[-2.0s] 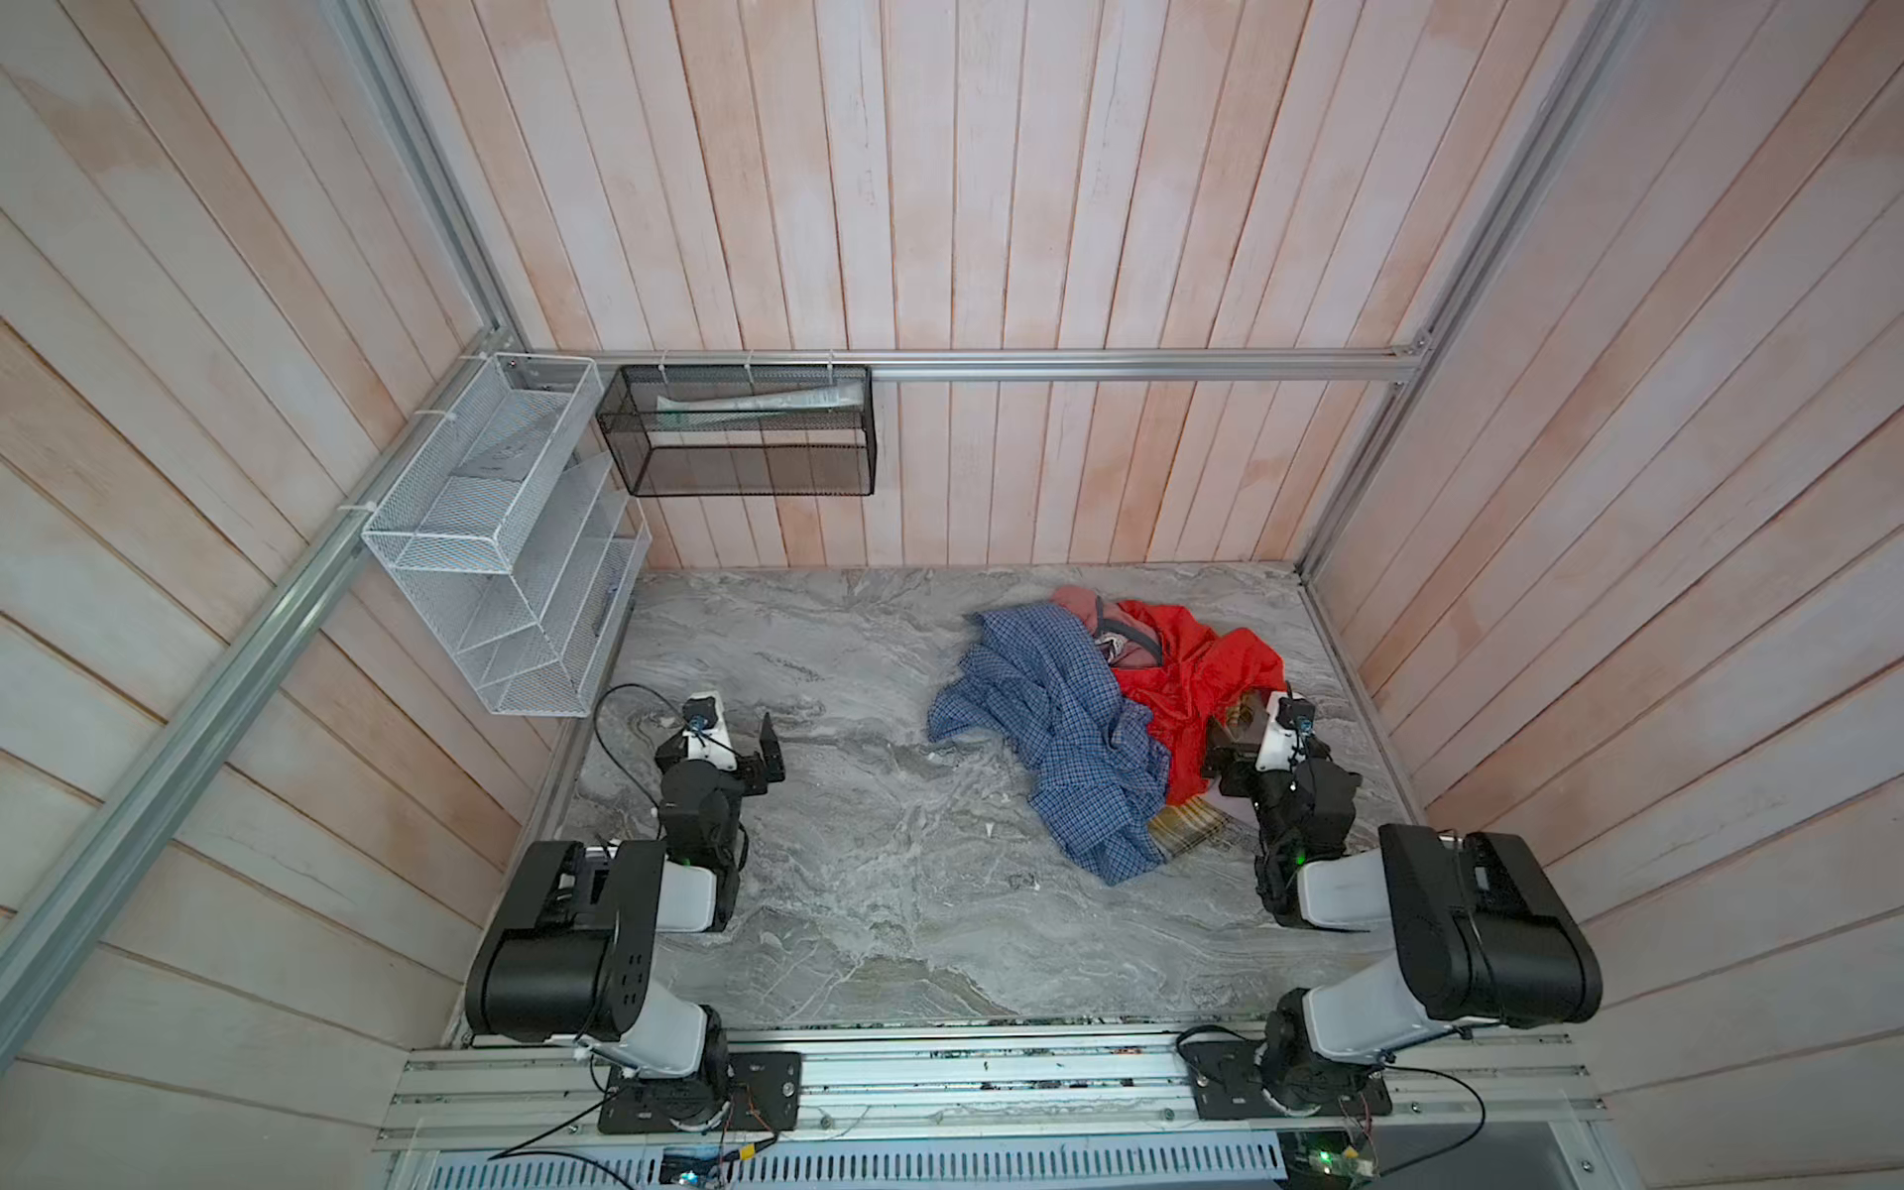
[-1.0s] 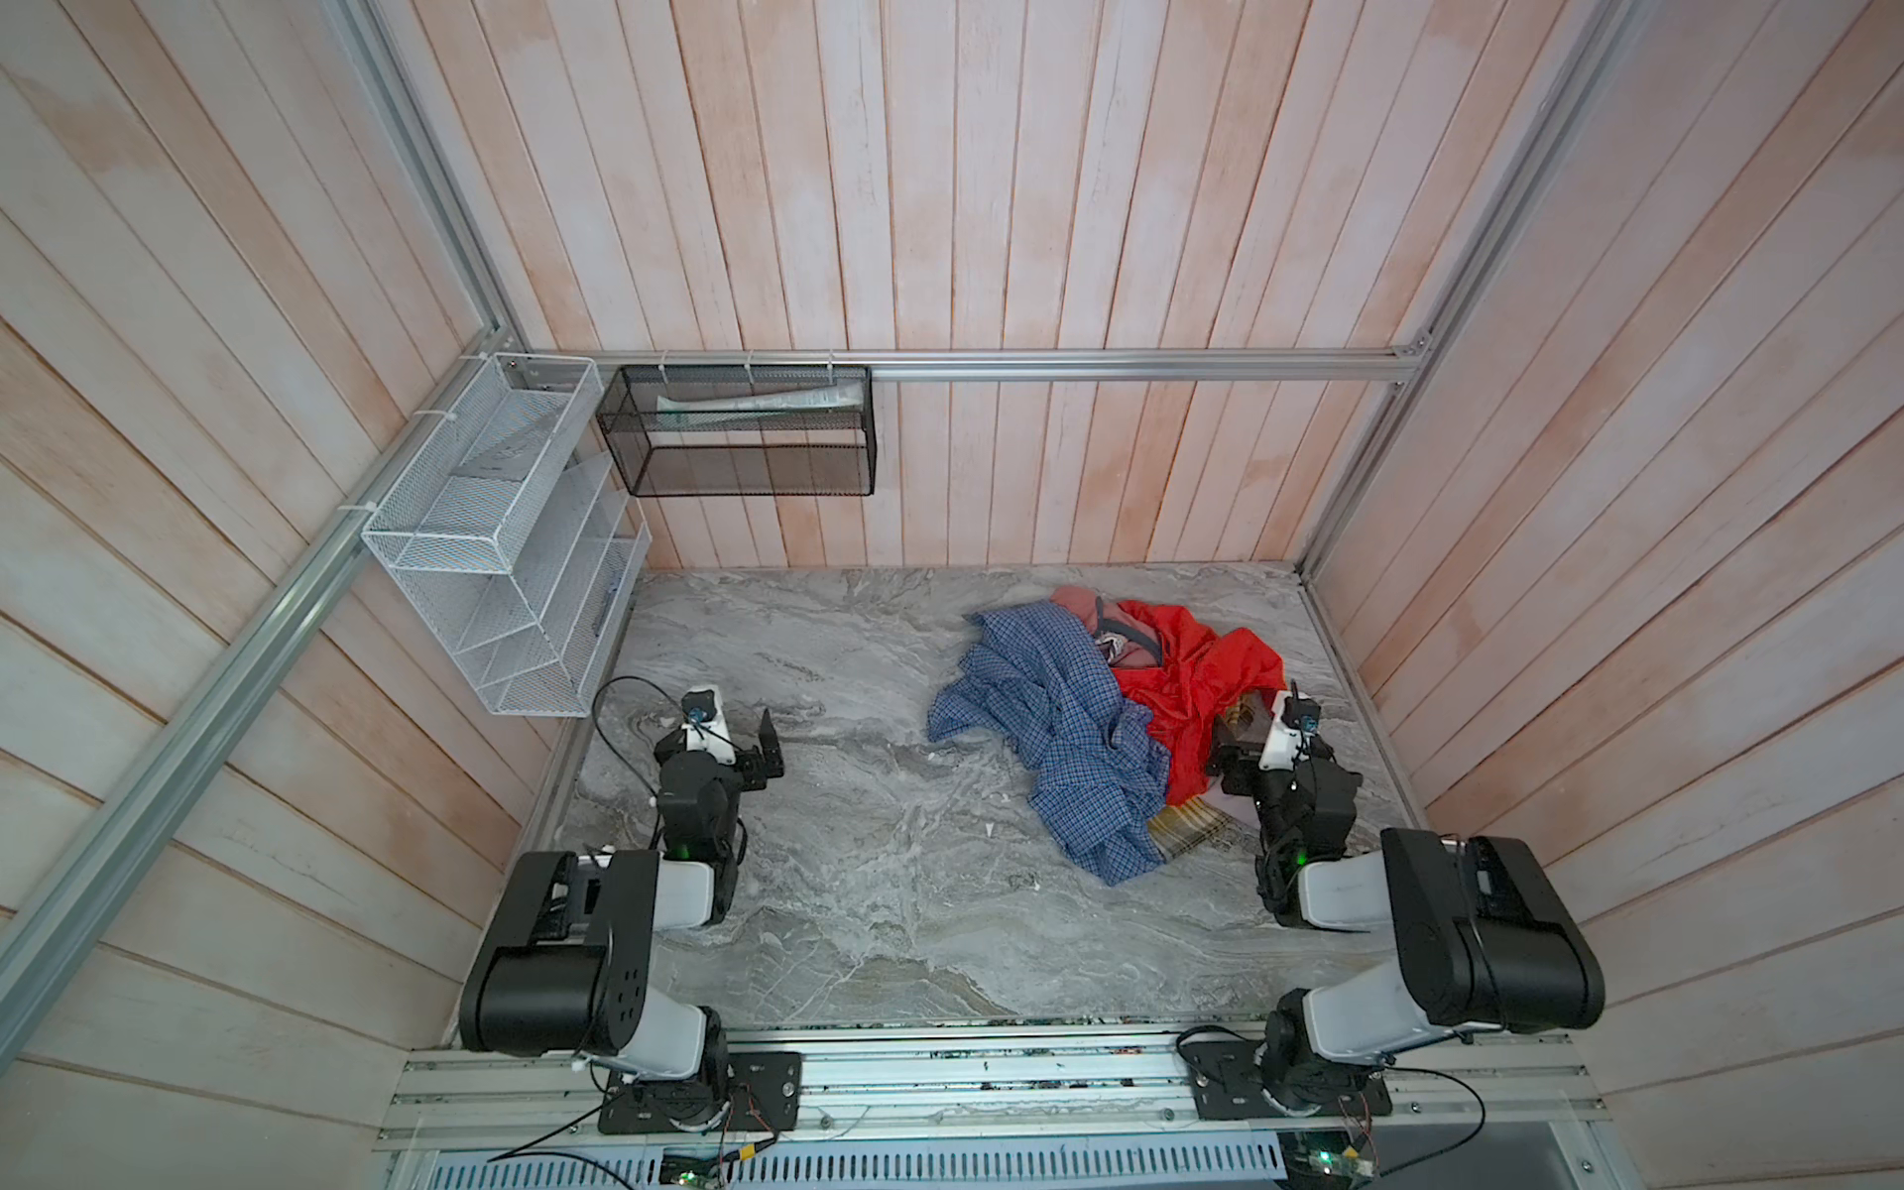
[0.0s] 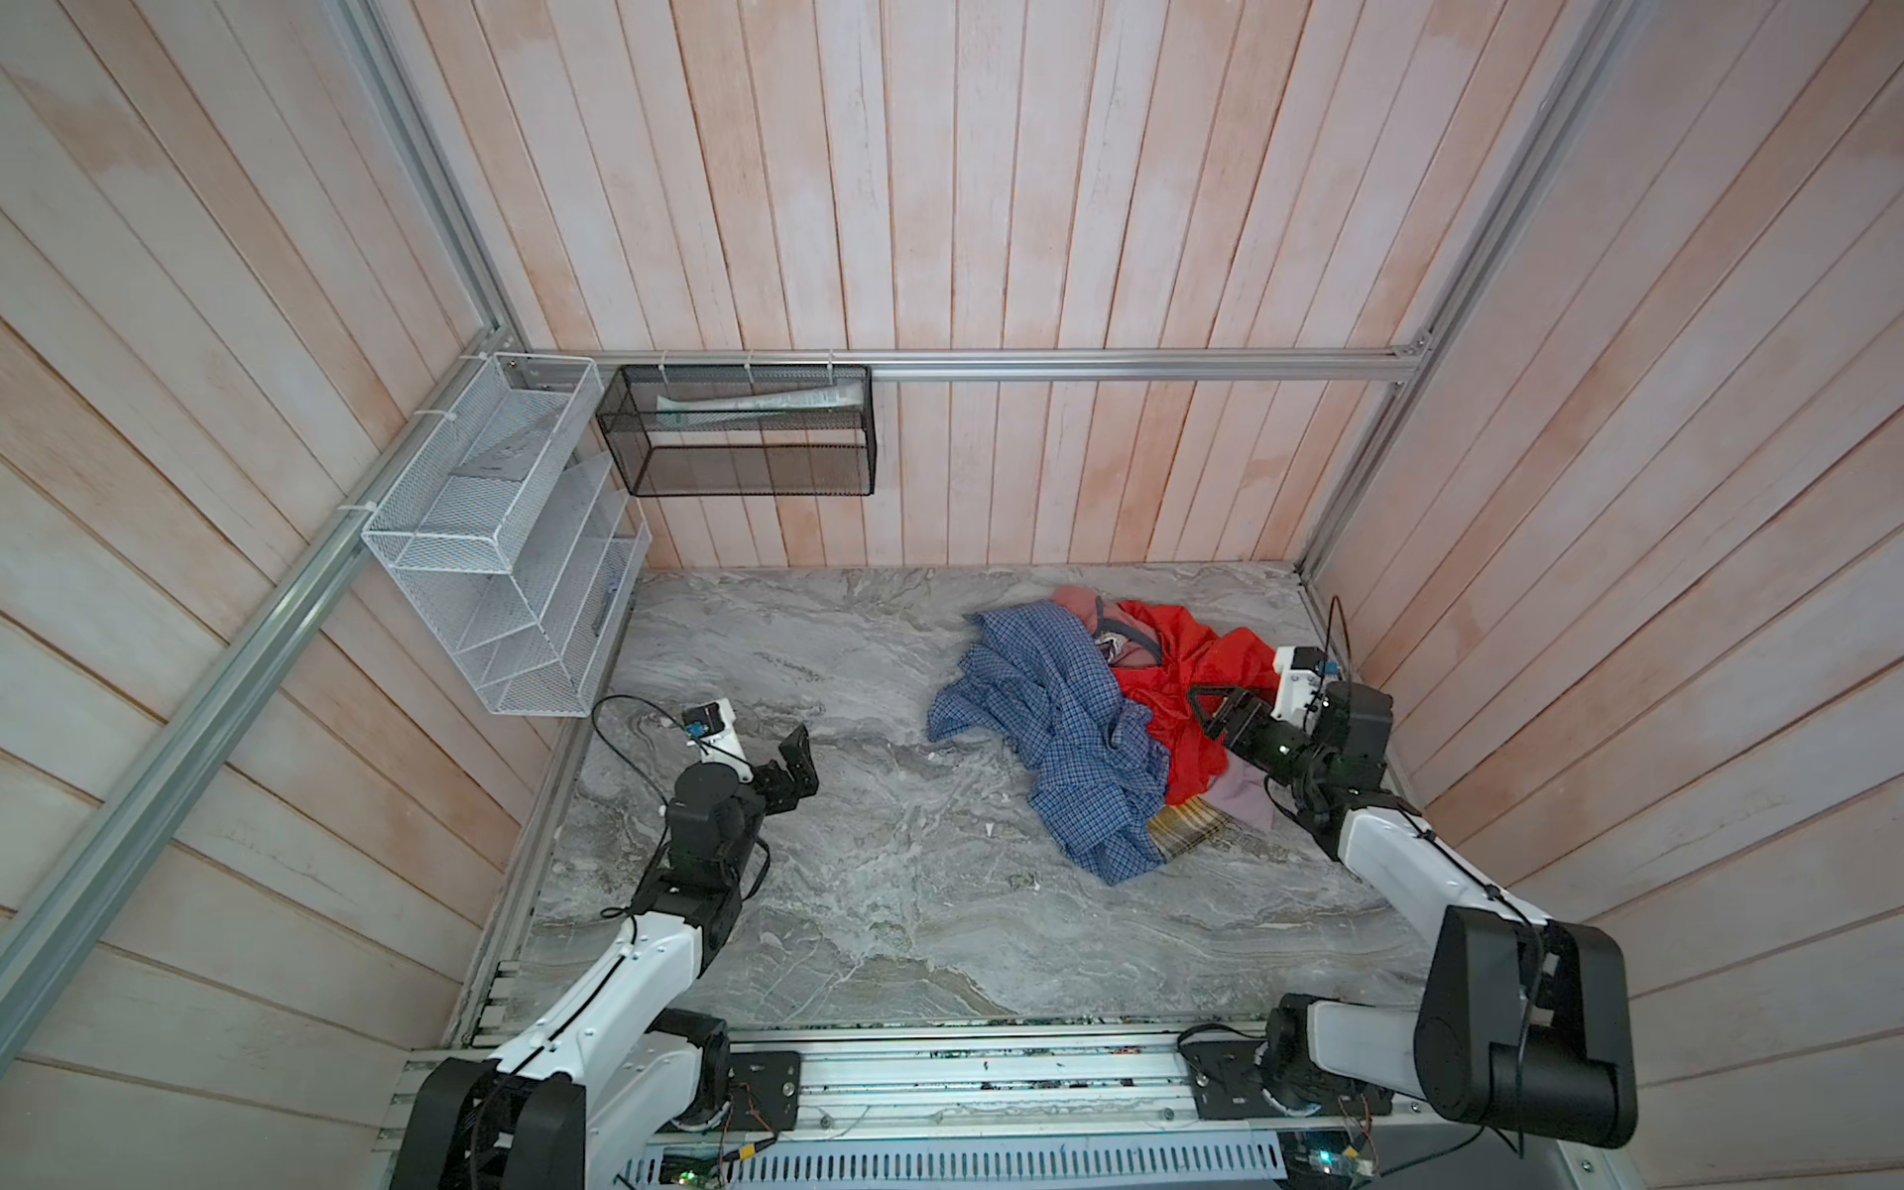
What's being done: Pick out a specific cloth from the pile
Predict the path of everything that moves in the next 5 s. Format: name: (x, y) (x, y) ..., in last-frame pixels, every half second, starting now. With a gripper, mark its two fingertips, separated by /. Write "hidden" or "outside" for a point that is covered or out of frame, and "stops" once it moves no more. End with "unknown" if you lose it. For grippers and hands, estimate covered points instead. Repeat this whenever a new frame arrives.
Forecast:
red cloth: (1193, 684) (1188, 684) (1196, 655) (1204, 599) (1170, 546) (1094, 502) (905, 601) (826, 740) (842, 795) (845, 808) (848, 809)
left gripper: (723, 726)/(803, 723) (723, 726)/(806, 723) (724, 726)/(807, 724) (725, 725)/(809, 725) (723, 723)/(809, 721) (716, 718)/(804, 715) (668, 744)/(757, 725) (629, 785)/(710, 746) (687, 768)/(759, 755) (753, 765)/(814, 756) (844, 775)/(886, 771)
right gripper: (1190, 702)/(1214, 684) (1180, 686)/(1198, 674) (1208, 630)/(1219, 621) (1231, 534)/(1243, 525) (1199, 466)/(1211, 457) (1141, 393)/(1152, 384) (922, 517)/(931, 506) (826, 683)/(837, 672) (847, 759)/(857, 747) (853, 775)/(870, 753) (958, 731)/(951, 696)

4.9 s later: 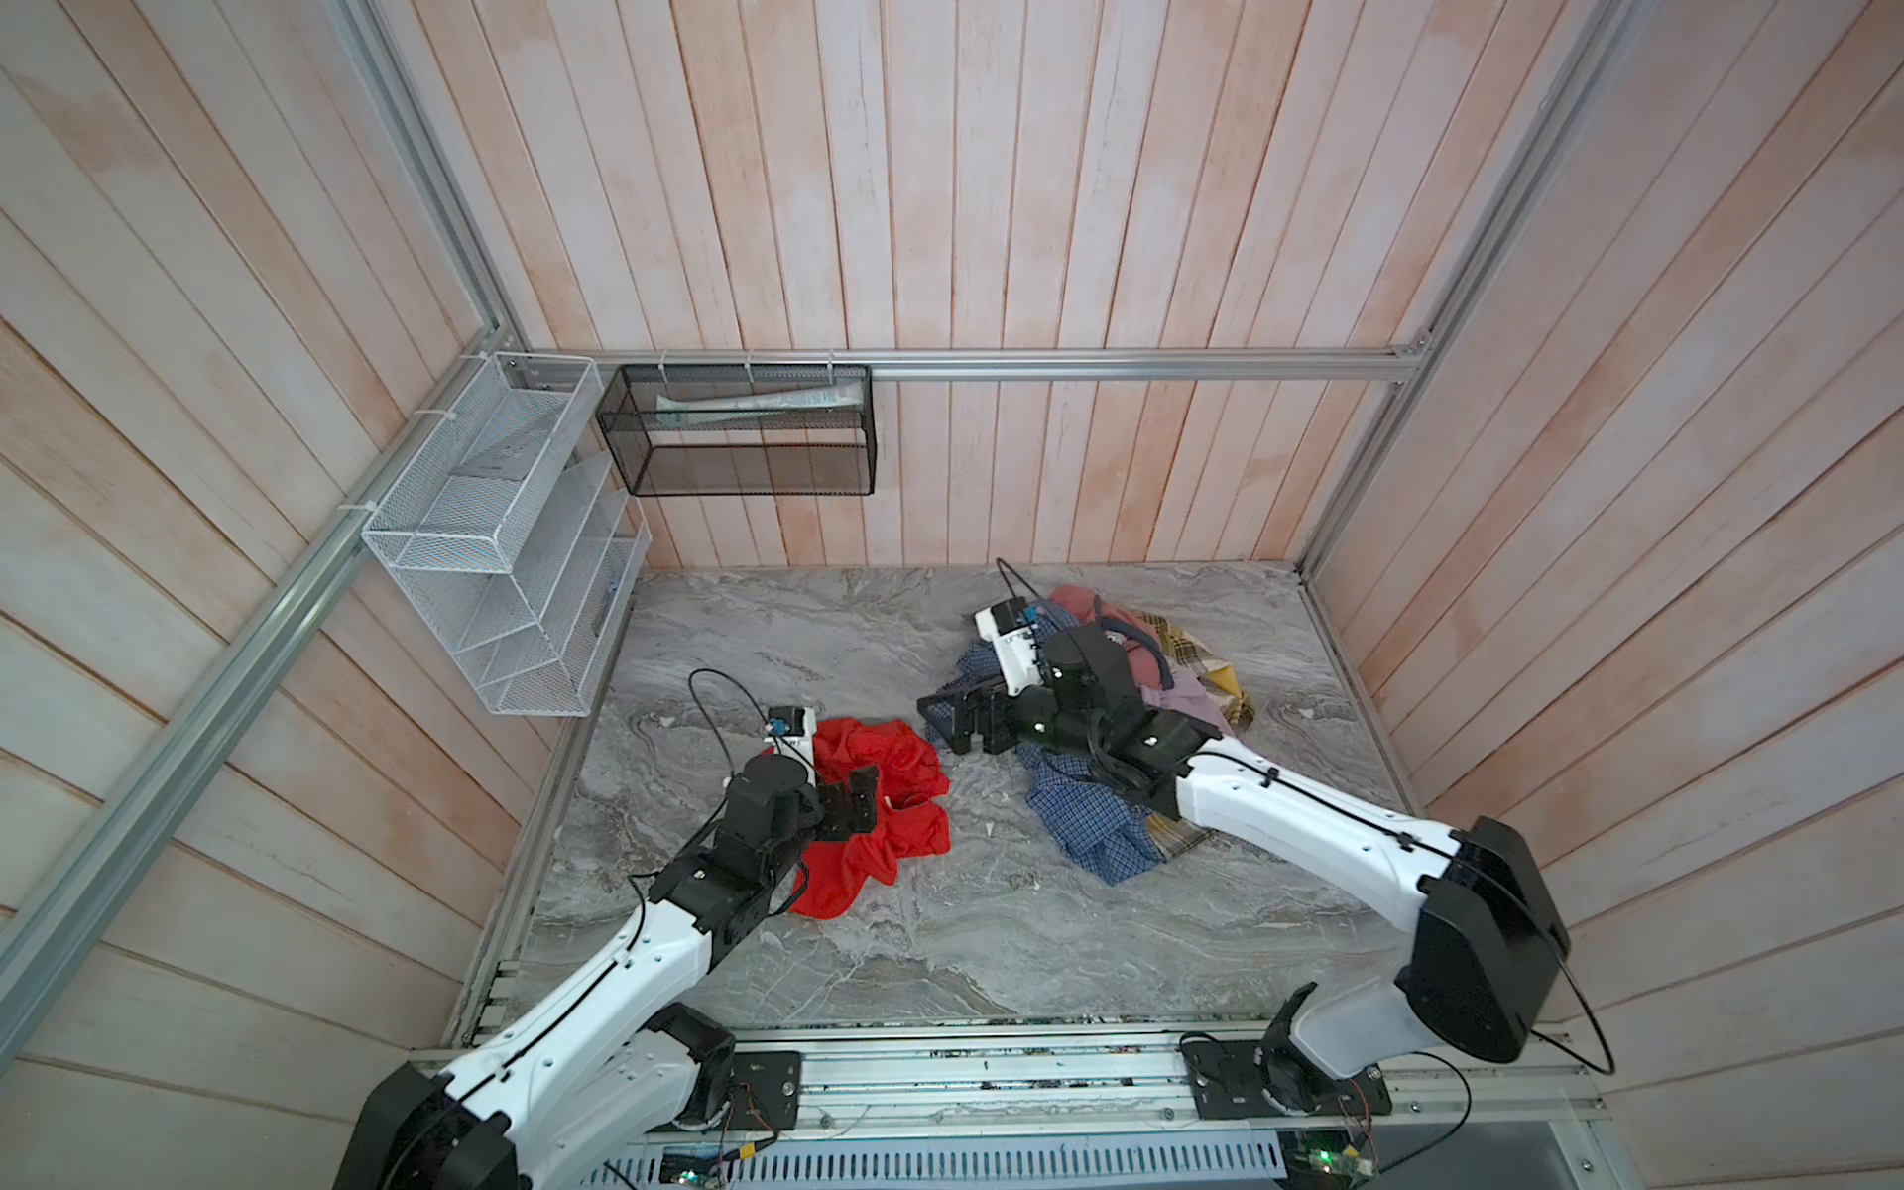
red cloth: (848, 809) (848, 809) (857, 807) (860, 786) (822, 710) (767, 665) (764, 693) (782, 771) stops
left gripper: (833, 771)/(878, 765) (888, 792)/(918, 796) (905, 791)/(923, 800) (858, 762)/(873, 769) (800, 696)/(814, 700) (743, 655)/(758, 658) (745, 682)/(760, 685) (771, 762)/(785, 768) (764, 761)/(790, 765) (718, 727)/(781, 724) (672, 720)/(763, 709)
right gripper: (925, 732)/(919, 699) (1087, 728)/(1079, 682) (1172, 726)/(1165, 673) (1191, 726)/(1185, 670) (1193, 728)/(1187, 672) (1193, 731)/(1185, 675) (1198, 744)/(1191, 684) (1205, 756)/(1205, 693) (1207, 756)/(1209, 694) (1216, 758)/(1228, 700) (1226, 730)/(1277, 717)

